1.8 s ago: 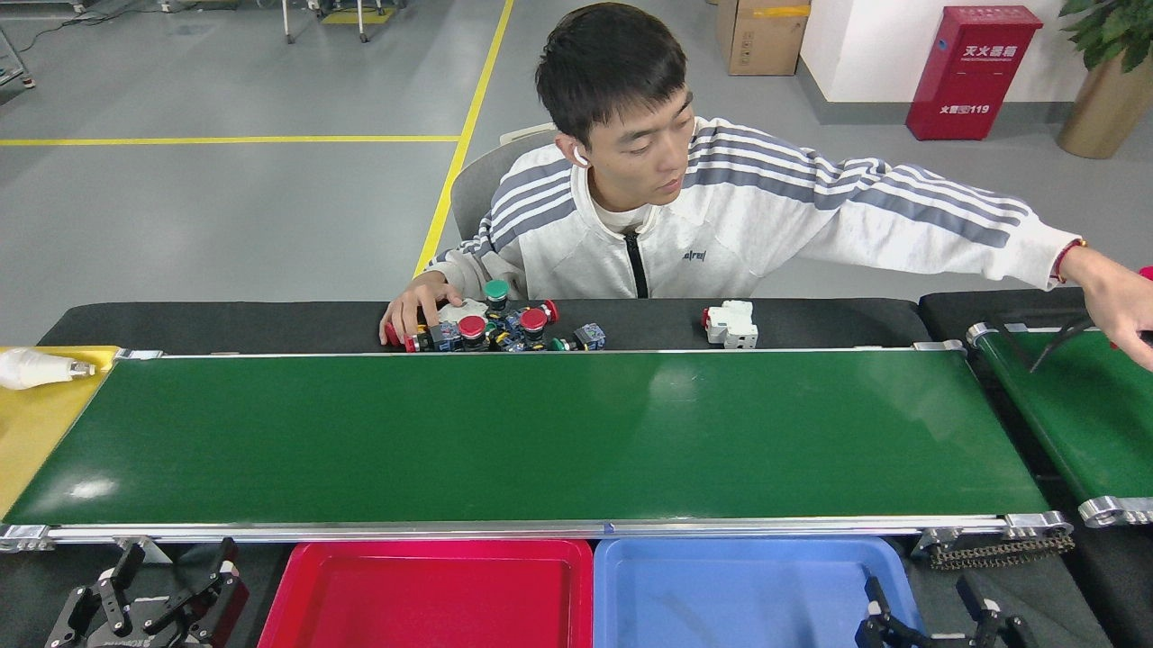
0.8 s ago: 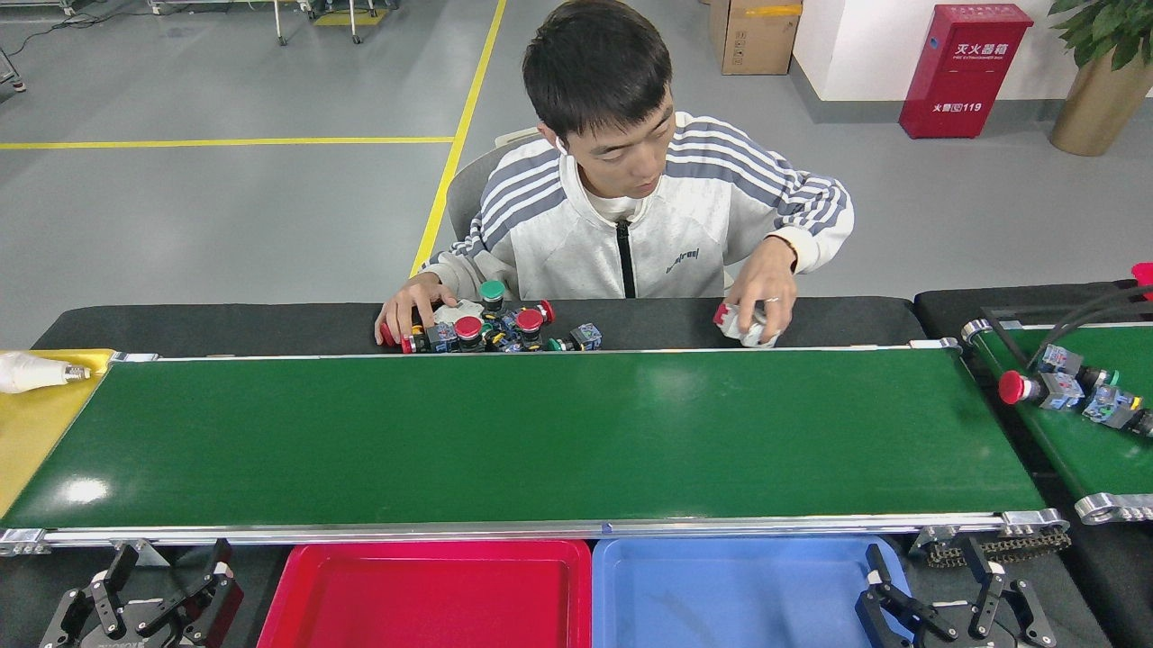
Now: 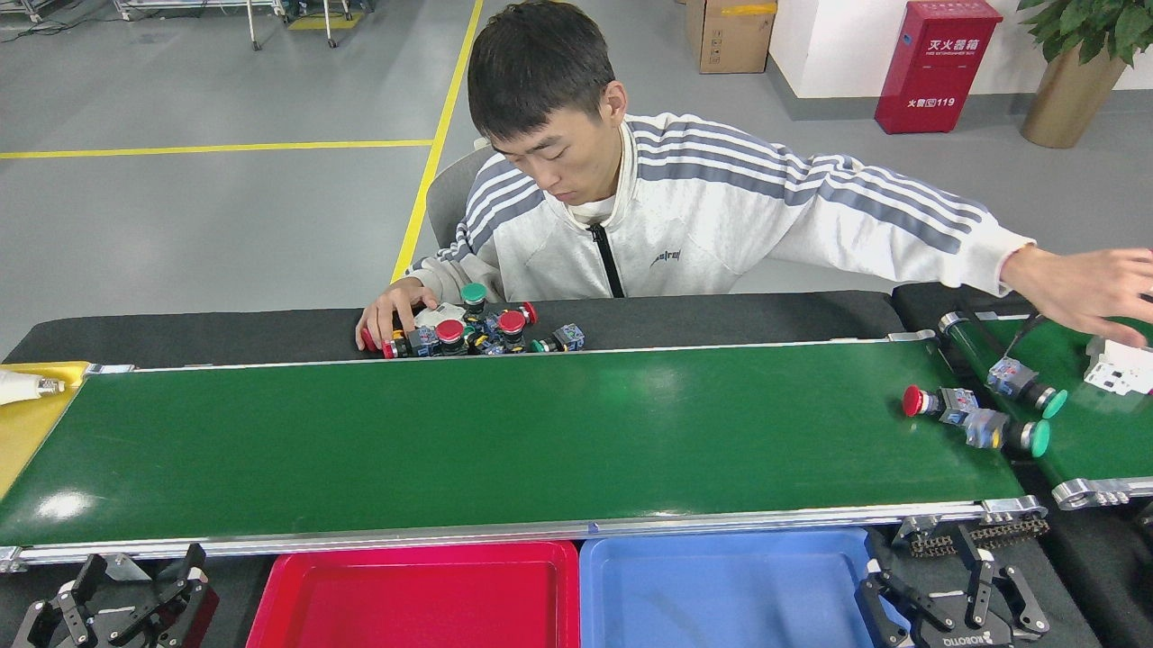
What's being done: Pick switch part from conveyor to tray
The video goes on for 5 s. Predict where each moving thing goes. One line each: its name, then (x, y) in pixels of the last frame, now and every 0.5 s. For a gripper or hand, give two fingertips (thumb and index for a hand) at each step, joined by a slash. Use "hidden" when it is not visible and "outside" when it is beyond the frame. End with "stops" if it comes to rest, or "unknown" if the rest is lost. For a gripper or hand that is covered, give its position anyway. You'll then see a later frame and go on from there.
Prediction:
red push-button switch: (939, 403) (907, 409) (881, 415) (855, 417) (810, 410) (750, 409) (705, 409) (668, 410) (634, 409) (596, 409) (560, 407)
green push-button switch: (1005, 434) (978, 459) (950, 469) (925, 471) (867, 443) (820, 413) (685, 453) (539, 552) (497, 591) stops
green push-button switch: (1027, 387) (976, 414) (945, 425) (922, 430) (877, 412) (859, 392) (836, 384) (801, 383) (767, 385) (730, 384) (695, 382)
white circuit breaker: (1121, 367) (1082, 370) (1053, 381) (1025, 399) (994, 412) (958, 417) (923, 418) (886, 418) (852, 418) (813, 416) (772, 411)
red push-button switch: (512, 329) (516, 329) (559, 317) (936, 273) (1096, 361) (1104, 402) (1031, 420) (960, 434) (917, 439) (877, 437) (837, 428)
red push-button switch: (510, 319) (514, 320) (557, 323) (912, 280) (1094, 347) (1131, 394) (1105, 404) (1027, 426) (968, 443) (927, 442) (896, 430)
green push-button switch: (560, 340) (562, 339) (571, 332) (924, 300) (1087, 349) (1101, 371) (1079, 382) (1062, 401) (1020, 433) (973, 445) (947, 439)
green push-button switch: (474, 304) (480, 303) (490, 301) (500, 299) (505, 299) (507, 299) (508, 299) (510, 299) (540, 303) (547, 297) (620, 280)
green push-button switch: (486, 342) (492, 342) (498, 341) (505, 339) (509, 338) (511, 338) (512, 338) (513, 338) (550, 337) (562, 329) (627, 306)
white circuit breaker: (440, 322) (446, 322) (456, 319) (464, 317) (469, 317) (471, 317) (472, 317) (474, 317) stops
yellow push-button switch: (411, 340) (417, 340) (427, 337) (435, 337) (440, 335) (443, 335) stops
red mushroom-button switch: (450, 337) (456, 335) (467, 333) (475, 331) (480, 331) stops
red mushroom-button switch: (386, 335) (392, 335) (402, 332) (411, 330) (416, 328) (419, 328) (420, 328) (423, 328) (435, 326) stops
red push-button switch: (409, 346) (415, 346) (424, 343) (431, 340) (436, 339) stops
hand on the left: (436, 306)/(411, 331) (445, 303)/(418, 330) (456, 302)/(430, 326) (465, 301)/(437, 326) (469, 299)/(440, 324) (473, 300)/(444, 324) stops
hand on the right: (1142, 344)/(1151, 317) (621, 312)/(631, 341) (541, 315)/(557, 338) (886, 295)/(933, 294) (1089, 348)/(1107, 330) (801, 317)/(798, 321) (618, 300)/(610, 316) (556, 296)/(553, 319) (538, 300)/(535, 329) (540, 304)/(530, 330) (620, 272)/(611, 297)
robot's left gripper: (107, 561)/(199, 553) (107, 558)/(199, 551) (112, 557)/(203, 551) (115, 542)/(206, 540) (122, 540)/(212, 540) (124, 540)/(214, 539) (124, 540)/(214, 540) (128, 541)/(217, 541) (182, 514)/(267, 522) (427, 446)/(501, 475) (488, 419)/(555, 443)
robot's right gripper: (961, 532)/(877, 539) (964, 507)/(881, 514) (1012, 488)/(932, 489) (984, 473)/(909, 474) (910, 424)/(840, 428) (831, 421)/(829, 421) (724, 434)/(723, 435) (605, 495)/(559, 559) (912, 491)/(835, 482) (839, 443)/(767, 439) (826, 414)/(757, 410)

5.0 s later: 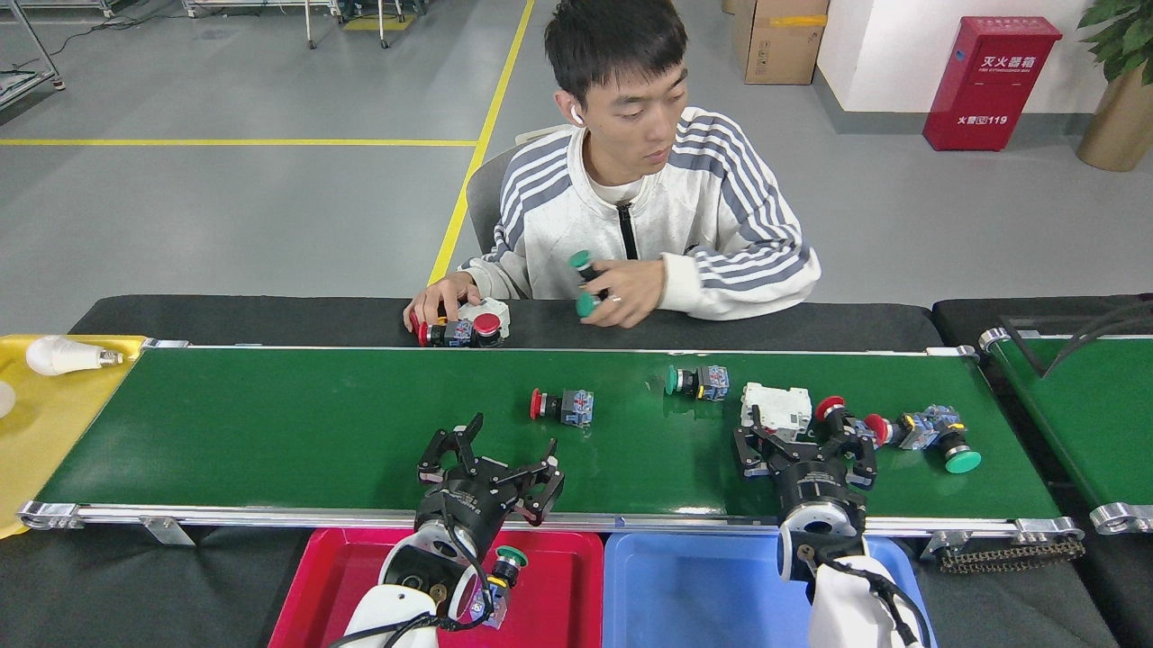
red push-button switch: (562, 407) (523, 407) (472, 410) (427, 419) (462, 510) hidden hidden hidden hidden hidden hidden
green push-button switch: (497, 589) (494, 589) (474, 595) (459, 601) (474, 594) (494, 587) (506, 583) (505, 583) (502, 585) (506, 605) (512, 616)
green push-button switch: (697, 382) (659, 382) (597, 382) (540, 384) (524, 384) (513, 382) (494, 380) (458, 379) (420, 379) (359, 386) (310, 392)
white circuit breaker: (775, 412) (740, 396) (732, 425) (771, 554) (814, 628) hidden hidden hidden (839, 639) hidden (816, 628)
red push-button switch: (839, 428) (801, 415) (738, 405) (678, 404) (661, 409) (648, 410) (626, 411) (587, 411) (547, 410) (486, 414) (437, 417)
red push-button switch: (899, 430) (857, 429) (791, 423) (730, 421) (713, 427) (698, 431) (675, 431) (657, 431) (562, 520) hidden hidden
green push-button switch: (949, 439) (904, 437) (835, 427) (775, 421) (760, 428) (746, 435) (723, 437) (707, 437) (619, 509) (491, 569) (446, 577)
green push-button switch: (596, 275) (965, 340) (1073, 350) (1018, 344) (1036, 373) (1033, 409) (1006, 436) (966, 434) (924, 433) (860, 422) (807, 416)
green push-button switch: (603, 302) (972, 364) (1065, 374) (991, 358) (978, 394) (966, 418) (946, 423) (908, 422) (867, 420) (803, 412) (752, 408)
white circuit breaker: (483, 319) (478, 320) (509, 320) (577, 318) (640, 322) (799, 305) (1036, 322) (1123, 399) (1076, 413) (995, 411) (936, 411)
yellow push-button switch: (450, 333) (445, 334) (479, 337) (574, 336) (638, 335) (809, 313) (991, 288) (1142, 385) (1119, 394) (1058, 389) (1000, 389)
red mushroom-button switch: (486, 329) (480, 331) (505, 334) (557, 323) (594, 314) (617, 314) (632, 315) (629, 318) (616, 325) (610, 320) (616, 315)
red mushroom-button switch: (438, 326) (432, 327) (464, 329) (546, 317) (593, 316) (613, 319) (627, 319) (625, 322) (614, 331) (610, 328) (621, 325)
red push-button switch: (443, 335) (438, 336) (459, 342) (486, 349) (516, 347) (542, 344) (559, 342) (557, 342) (569, 340) (604, 333) (627, 330)
hand on the left: (477, 301)/(452, 320) (479, 297)/(450, 322) (503, 307)/(480, 327) (549, 298)/(541, 314) (593, 302)/(585, 317) (621, 311)/(611, 325) (638, 314)/(629, 327) (631, 321)/(616, 333) (623, 324)/(597, 342) (613, 317)/(599, 337) (610, 301)/(597, 324)
hand on the right: (596, 266)/(585, 293) (960, 353)/(978, 346) (807, 319)/(821, 322) (585, 289)/(582, 311) (615, 312)/(626, 335) (770, 303)/(805, 321) (1018, 318)/(1053, 327) (875, 325)/(892, 341) (703, 323)/(725, 339) (660, 318)/(669, 345) (630, 284)/(633, 332)
robot's left gripper: (486, 420)/(553, 445) (477, 399)/(542, 416) (460, 404)/(524, 417) (408, 413)/(445, 415) (453, 500)/(517, 544) (359, 510)/(432, 542) (239, 506)/(325, 516) (243, 504)/(327, 513) (244, 497)/(328, 507) (288, 461)/(368, 474) (321, 458)/(396, 476)
robot's right gripper: (831, 415)/(760, 411) (748, 413)/(747, 413) (724, 402)/(723, 402) (843, 562)/(782, 600) (948, 534)/(866, 533) (845, 465)/(772, 477) (706, 416)/(698, 417) (690, 424)/(689, 424) (615, 480)/(605, 486) (566, 519)/(506, 580) (919, 519)/(839, 514)

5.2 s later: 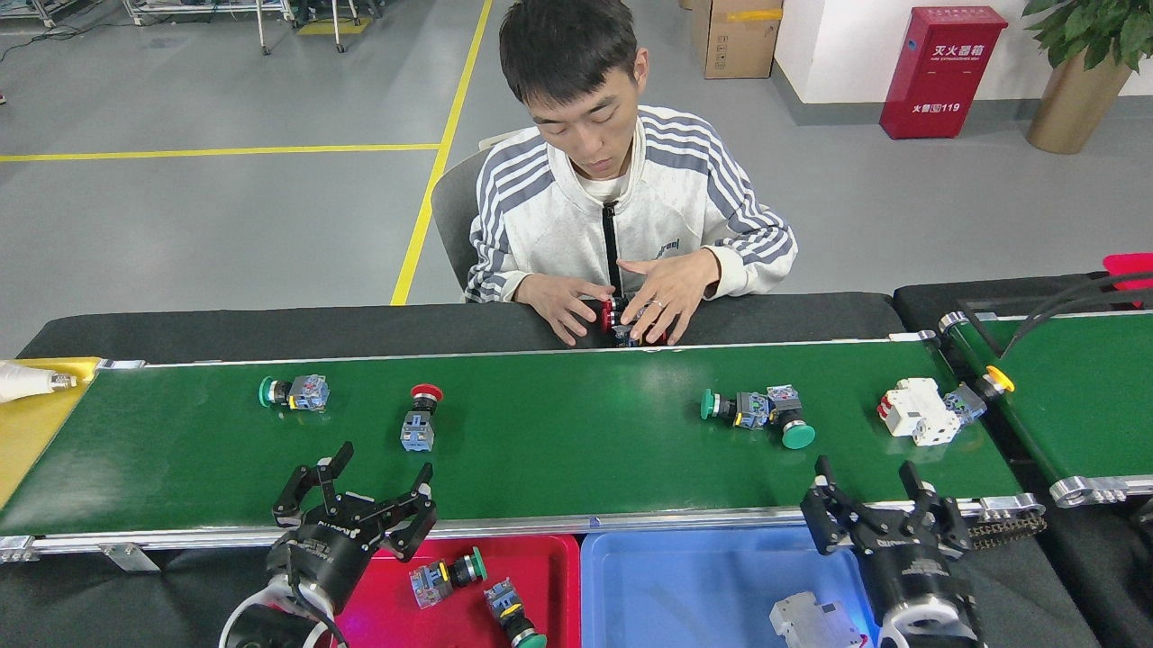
green push-button switch: (513, 616) (515, 616) (526, 612) (537, 610) (546, 612) (542, 616) (542, 616) (542, 614) (542, 612) (542, 612) (532, 616)
green push-button switch: (294, 392) (259, 392) (243, 385) (223, 379) (198, 375) (148, 382) (116, 382) (75, 400) (65, 407) (62, 407) (40, 418)
white circuit breaker: (816, 628) (816, 628) (827, 634) (837, 637) (841, 639) (832, 637) (832, 637) (833, 637) (839, 637) (839, 634) (829, 635)
red push-button switch: (422, 418) (383, 418) (389, 423) (440, 566) (457, 629) (445, 632) (445, 632) (443, 630) (443, 628) (443, 628) (433, 634)
green push-button switch: (447, 576) (449, 576) (461, 571) (470, 568) (474, 567) (465, 569) (465, 569) (465, 567) (465, 565) (464, 565) (453, 569)
green push-button switch: (789, 416) (753, 416) (748, 416) (601, 535) (519, 617) (495, 635) (495, 635) (495, 634) (495, 632) (495, 632) (486, 637)
green push-button switch: (735, 409) (699, 409) (679, 409) (653, 411) (624, 412) (573, 412) (535, 412) (498, 410) (476, 408) (447, 405) (441, 425)
white circuit breaker: (919, 412) (883, 414) (861, 421) (836, 426) (806, 428) (755, 427) (716, 425) (676, 423) (645, 419) (642, 410) (725, 484)
yellow push-button switch: (976, 394) (945, 403) (930, 412) (907, 420) (878, 423) (826, 419) (788, 418) (747, 416) (709, 408) (689, 400) (637, 403)
red mushroom-button switch: (620, 315) (654, 312) (1119, 335) (1083, 404) (1034, 452) (966, 454) (925, 452) (880, 450) (844, 450) (804, 448) (753, 445)
red mushroom-button switch: (627, 326) (660, 322) (1124, 349) (1117, 396) (1065, 430) (975, 441) (935, 439) (894, 436) (858, 435) (817, 434) (764, 431)
red push-button switch: (631, 331) (665, 328) (1137, 335) (1132, 373) (1111, 398) (1057, 408) (984, 430) (941, 430) (907, 430) (865, 428) (813, 425)
hand on the left: (611, 292)/(593, 319) (604, 278)/(596, 298) (623, 286)/(616, 322) (649, 285)/(647, 312) (666, 248)/(673, 265) (651, 235)/(660, 246) (618, 254)/(638, 279) (620, 268)/(633, 291) (629, 274)/(648, 285) (630, 277)/(644, 293) (609, 275)/(622, 295)
hand on the right: (622, 265)/(625, 322) (642, 320)/(670, 339) (1077, 356)/(1129, 333) (829, 307)/(853, 311) outside outside (649, 257)/(652, 279) (667, 288)/(660, 295) (677, 293)/(667, 299) outside outside
robot's left gripper: (356, 447)/(428, 468) (353, 418)/(418, 426) (392, 428)/(393, 428) (406, 532)/(470, 581) (204, 536)/(291, 536) (328, 455)/(407, 473) (444, 431)/(513, 445) (447, 414)/(514, 427) (446, 410)/(512, 422) (422, 410)/(480, 413) (432, 428)/(456, 434)
robot's right gripper: (899, 464)/(822, 460) (802, 420)/(734, 423) (748, 413)/(747, 413) (642, 483)/(627, 494) (616, 516)/(559, 576) (940, 555)/(862, 552) (785, 453)/(714, 468) (736, 429)/(668, 444) (678, 408)/(619, 422) (641, 401)/(632, 404) (738, 486)/(704, 509)

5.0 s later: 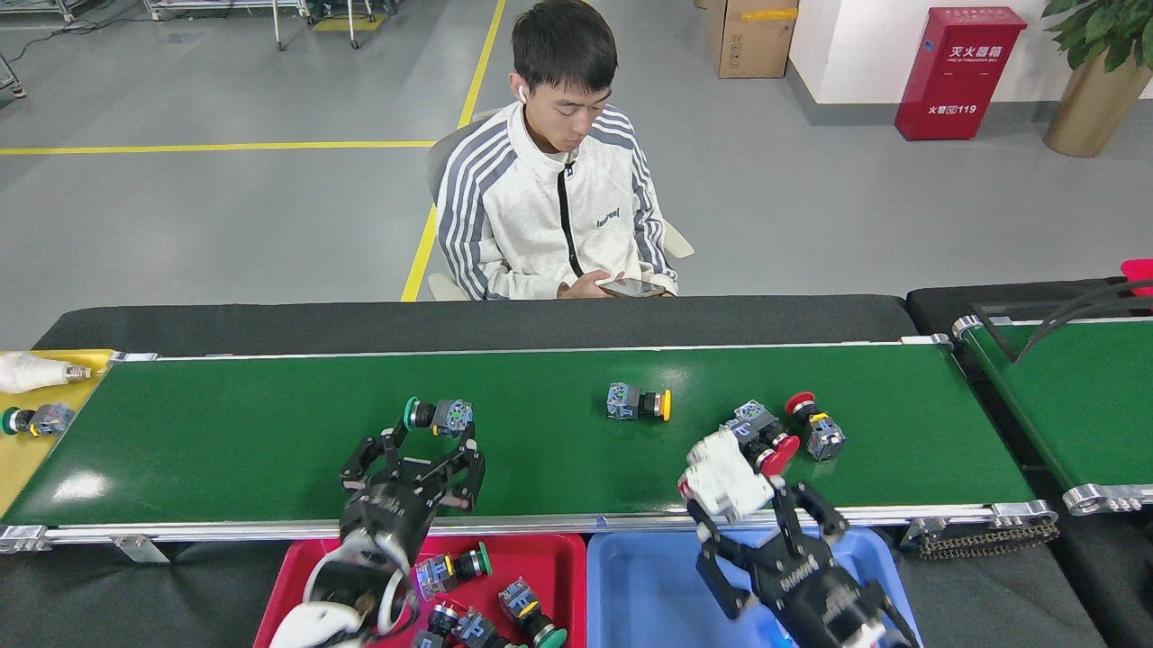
green push-button switch: (531, 616) (548, 614) (549, 615) (553, 612) (551, 610) (560, 609) (539, 612) (515, 616) (519, 616) (526, 621) (526, 625)
green push-button switch: (38, 419) (65, 404) (69, 404) (77, 398) (76, 400) (94, 391) (53, 412) (14, 437) stops
white circuit breaker: (829, 635) (835, 635) (835, 638) (841, 639) (840, 635) (846, 637) (829, 630) (807, 621) stops
green push-button switch: (452, 569) (467, 566) (468, 567) (472, 563) (470, 562) (479, 558) (458, 565) (438, 572) (438, 572) (441, 574) (421, 569)
green push-button switch: (485, 637) (500, 640) (501, 640) (504, 639) (503, 637) (511, 634) (490, 637) (472, 639) stops
green push-button switch: (438, 416) (484, 561) (492, 582) (495, 580) (492, 578) (502, 574) (481, 580) (459, 587) (458, 585) (463, 590) (459, 605)
white circuit breaker: (724, 475) (738, 607) (737, 634) hidden hidden hidden hidden (710, 621) (712, 621) stops
yellow push-button switch: (638, 403) (620, 405) (586, 406) (554, 403) (516, 401) (491, 399) (449, 394) (389, 398) (376, 409) (450, 547) (385, 549)
red mushroom-button switch: (755, 445) (732, 454) (695, 455) (656, 455) (615, 445) (596, 430) (577, 428) (472, 584) (459, 619) stops
red mushroom-button switch: (766, 430) (746, 438) (711, 439) (676, 437) (636, 432) (619, 423) (602, 418) (499, 576) (483, 590) stops
red push-button switch: (814, 425) (796, 434) (760, 435) (727, 433) (690, 419) (665, 406) (626, 396) (568, 398) (535, 400) (504, 401) (468, 403)
robot's left gripper: (433, 422)/(454, 426) (419, 549)/(480, 603) (246, 534)/(327, 542) (392, 438)/(464, 458) (442, 415)/(507, 427) (448, 408)/(511, 420) (427, 405)/(491, 411) (376, 404)/(424, 401) (367, 409)/(393, 406) (424, 541)/(489, 590) (222, 530)/(308, 532)
robot's right gripper: (727, 471)/(707, 483) (825, 528)/(750, 547) (827, 496)/(746, 501) (701, 454)/(629, 470) (670, 432)/(602, 450) (613, 428)/(609, 429) (591, 428)/(588, 429) (526, 546)/(468, 617) (662, 498)/(597, 543) (986, 508)/(899, 506) (997, 516)/(908, 516)

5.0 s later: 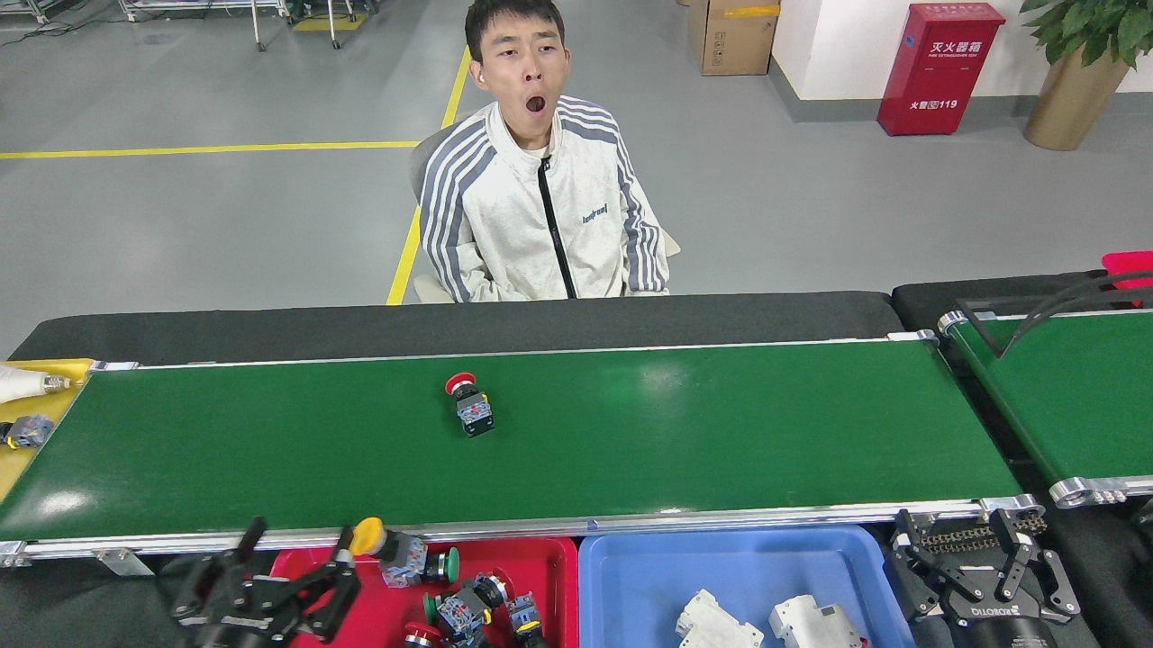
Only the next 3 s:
green push-button switch: (526, 625) (526, 626) (515, 627) (502, 628) (512, 626) (537, 624) (550, 623)
green push-button switch: (20, 432) (19, 433) (5, 443) hidden hidden hidden (63, 407)
white circuit breaker: (814, 626) (814, 626) (801, 621) (787, 614) (798, 618) (822, 629) (834, 635)
red push-button switch: (418, 643) (418, 643) (409, 645) (397, 646) (405, 646) (429, 644) (441, 643)
green push-button switch: (422, 569) (419, 569) (408, 573) (392, 579) (404, 574) (431, 563) (445, 558)
green push-button switch: (472, 644) (472, 644) (461, 645) (448, 646) (458, 645) (482, 642) (495, 641)
green push-button switch: (459, 605) (461, 601) (449, 604) (434, 608) (446, 606) (474, 602) (488, 599)
white circuit breaker: (719, 625) (718, 625) (707, 622) (691, 619) (703, 621) (726, 628) (739, 632)
yellow push-button switch: (389, 547) (329, 576) (319, 586) (300, 597) (311, 592) (337, 578) (351, 571)
red mushroom-button switch: (483, 594) (522, 567) (510, 568) (495, 570) (505, 566) (529, 563) (542, 562)
red push-button switch: (470, 403) (429, 405) (375, 411) (318, 421) (316, 449) (348, 569) (366, 632)
robot's left gripper: (242, 527)/(326, 532) (265, 499)/(348, 505) (345, 437)/(418, 439) (294, 431)/(343, 426) (353, 429)/(361, 430) (404, 513)/(466, 564) (171, 528)/(260, 534)
robot's right gripper: (997, 516)/(908, 516) (995, 513)/(906, 515) (982, 511)/(895, 517) (963, 507)/(880, 518) (961, 507)/(878, 519) (1000, 508)/(913, 514) (988, 513)/(903, 516)

